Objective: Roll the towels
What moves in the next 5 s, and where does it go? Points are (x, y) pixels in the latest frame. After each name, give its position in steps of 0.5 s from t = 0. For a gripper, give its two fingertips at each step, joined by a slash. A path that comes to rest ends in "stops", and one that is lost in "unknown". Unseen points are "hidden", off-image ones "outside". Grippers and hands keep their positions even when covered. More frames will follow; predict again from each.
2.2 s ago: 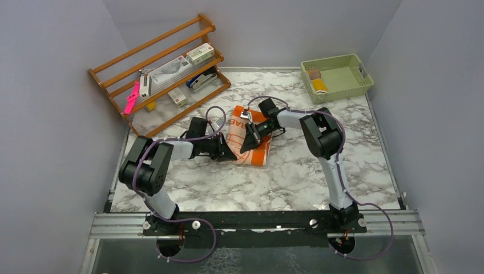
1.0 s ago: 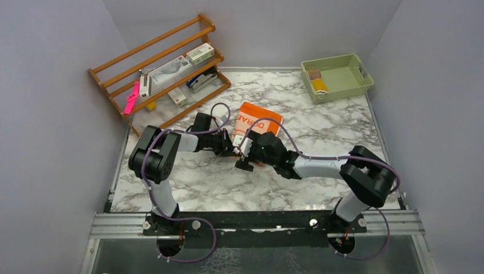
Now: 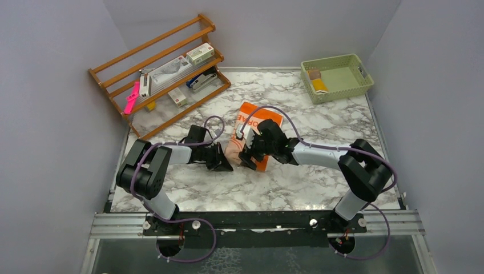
orange and peach towel: (254, 136) (253, 136) (252, 138) (252, 139) (253, 139) (253, 139) (253, 140) (252, 146) (252, 149) stops
robot's left gripper: (233, 169)/(233, 169) (230, 161)/(230, 161) (234, 156)/(234, 156) (237, 164)/(237, 164) (237, 164)/(237, 164) (237, 164)/(237, 164) (235, 162)/(235, 162) (224, 141)/(224, 141) (228, 148)/(228, 148) (236, 161)/(236, 161) (238, 164)/(238, 164)
robot's right gripper: (241, 163)/(246, 147) (243, 158)/(243, 158) (242, 162)/(242, 162) (243, 169)/(247, 154) (243, 177)/(247, 154) (242, 174)/(246, 153) (239, 174)/(243, 158) (238, 172)/(240, 167) (240, 173)/(240, 173) (240, 162)/(240, 162) (241, 153)/(250, 145)

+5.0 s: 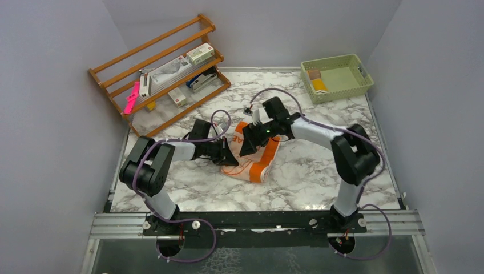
robot's left gripper: (238, 164)/(238, 164) (239, 164)/(239, 164) (239, 164)/(239, 164) (238, 164)/(238, 164) (237, 164)/(237, 164) (224, 143)/(225, 143) (227, 142)/(227, 142) (240, 159)/(240, 158) (249, 135)/(249, 135) (250, 150)/(250, 150) (233, 158)/(233, 158)
robot's right gripper: (241, 154)/(250, 146) (245, 146)/(252, 134) (246, 166)/(249, 154) (244, 173)/(247, 162) (241, 181)/(243, 173) (242, 182)/(242, 181) (248, 167)/(248, 167) (250, 170)/(250, 170) (248, 164)/(248, 165) stops

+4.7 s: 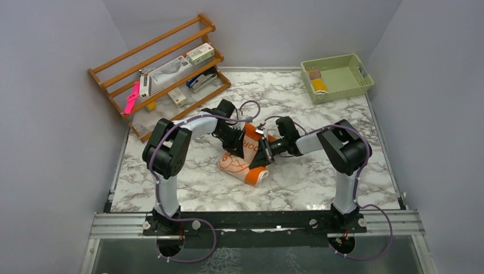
orange and peach towel: (246, 155) (239, 152) (235, 150) (234, 151) (232, 153) (231, 154) (231, 154) (231, 154) (231, 154) (228, 153) (221, 155)
robot's left gripper: (243, 158)/(243, 158) (214, 148)/(214, 148) (212, 148)/(212, 148) (221, 150)/(221, 150) (231, 141)/(231, 141) (228, 162)/(228, 162) (227, 163)/(227, 163) (228, 163)/(228, 163) (228, 163)/(228, 163) (222, 160)/(222, 160) (203, 131)/(203, 131)
robot's right gripper: (250, 167)/(250, 167) (248, 163)/(248, 163) (232, 166)/(232, 166) (234, 171)/(234, 171) (234, 171)/(234, 172) (232, 170)/(233, 170) (231, 158)/(236, 154) (222, 184)/(227, 161) (224, 186)/(229, 166) (223, 176)/(224, 172) (219, 167)/(219, 165)

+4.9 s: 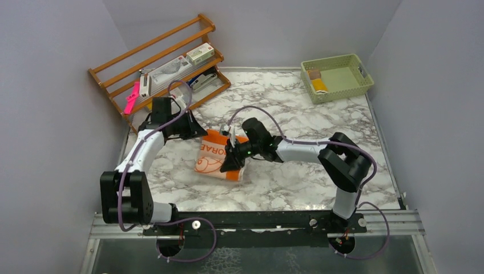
orange and peach towel: (222, 155) (221, 155) (220, 154) (219, 153) (219, 151) (219, 149) (219, 147) (218, 143) (220, 141) (223, 140) (226, 139)
robot's left gripper: (207, 133)/(207, 133) (209, 150)/(209, 150) (213, 158)/(213, 158) (212, 153)/(212, 153) (211, 152)/(211, 152) (212, 148)/(212, 148) (201, 123)/(203, 122) (199, 131)/(200, 130) (210, 134)/(212, 133) (217, 132)/(218, 132) (218, 130)/(219, 129)
robot's right gripper: (220, 171)/(221, 168) (222, 167)/(222, 167) (220, 165)/(221, 166) (219, 158)/(221, 142) (218, 184)/(216, 165) (215, 159)/(215, 157) (213, 158)/(214, 156) (214, 142)/(214, 141) (216, 142)/(217, 142) (223, 133)/(231, 119) (218, 160)/(221, 137)

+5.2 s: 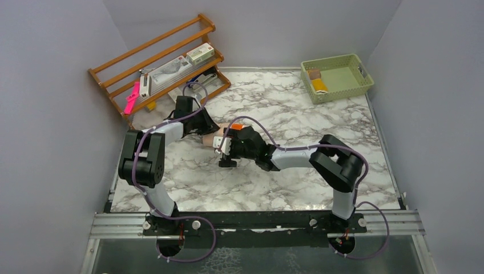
orange and peach towel: (228, 139) (246, 117) (264, 96) (284, 70) (311, 67) (339, 65) (333, 70) (324, 71) (324, 73) stops
robot's left gripper: (218, 129)/(219, 129) (219, 129)/(220, 128) (212, 121)/(213, 121) (205, 111)/(207, 110) (210, 120)/(211, 119) (212, 128)/(214, 127) (212, 131)/(214, 130) (212, 133)/(214, 132) (213, 137)/(215, 136) (214, 139)/(215, 138) (214, 132)/(216, 132)
robot's right gripper: (220, 158)/(223, 135) (219, 145)/(223, 126) (228, 128)/(230, 125) (280, 63)/(283, 61) (327, 46)/(331, 44) (337, 57)/(340, 55) (324, 68)/(327, 67) (318, 70)/(326, 69) (313, 77)/(327, 75) (315, 72)/(332, 70) (305, 67)/(321, 66)

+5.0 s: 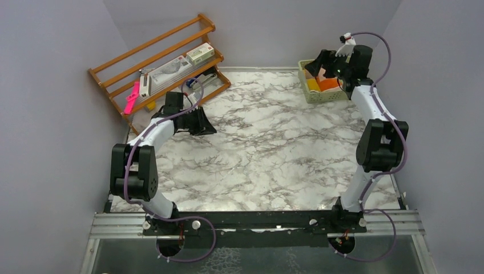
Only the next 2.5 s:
robot's left gripper: (214, 132)/(216, 131) (214, 126)/(216, 126) (213, 122)/(215, 122) (213, 120)/(215, 120) (208, 117)/(214, 117) (199, 110)/(214, 111)
robot's right gripper: (305, 67)/(321, 66) (293, 83)/(296, 85) (290, 88)/(299, 85) (291, 90)/(302, 90) (289, 101)/(303, 97) (297, 106)/(312, 103)

